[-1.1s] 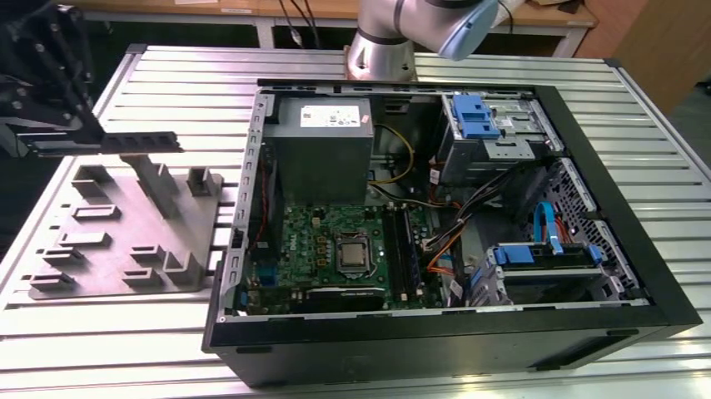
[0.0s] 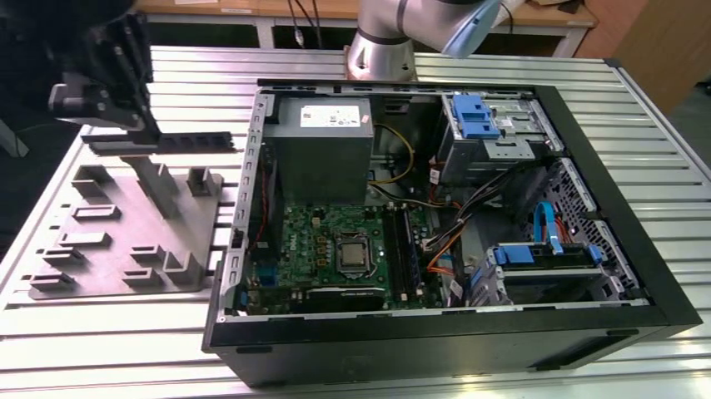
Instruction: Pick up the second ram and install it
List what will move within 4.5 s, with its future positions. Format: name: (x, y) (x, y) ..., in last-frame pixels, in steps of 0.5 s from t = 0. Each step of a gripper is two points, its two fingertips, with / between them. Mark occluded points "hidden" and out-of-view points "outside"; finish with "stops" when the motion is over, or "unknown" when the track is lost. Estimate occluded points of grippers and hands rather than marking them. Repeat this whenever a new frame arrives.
black RAM stick: (159, 144) (183, 144) (205, 144) (227, 144) (267, 144) (287, 144) (310, 144) (334, 145) (355, 148) (368, 150)
gripper: (149, 138)/(149, 140) (175, 139)/(175, 140) (201, 139)/(200, 141) (226, 139)/(225, 141) (258, 140)/(258, 141) (282, 140)/(282, 142) (306, 140)/(306, 142) (330, 141)/(330, 142) (352, 143)/(352, 144) (362, 149)/(362, 150)

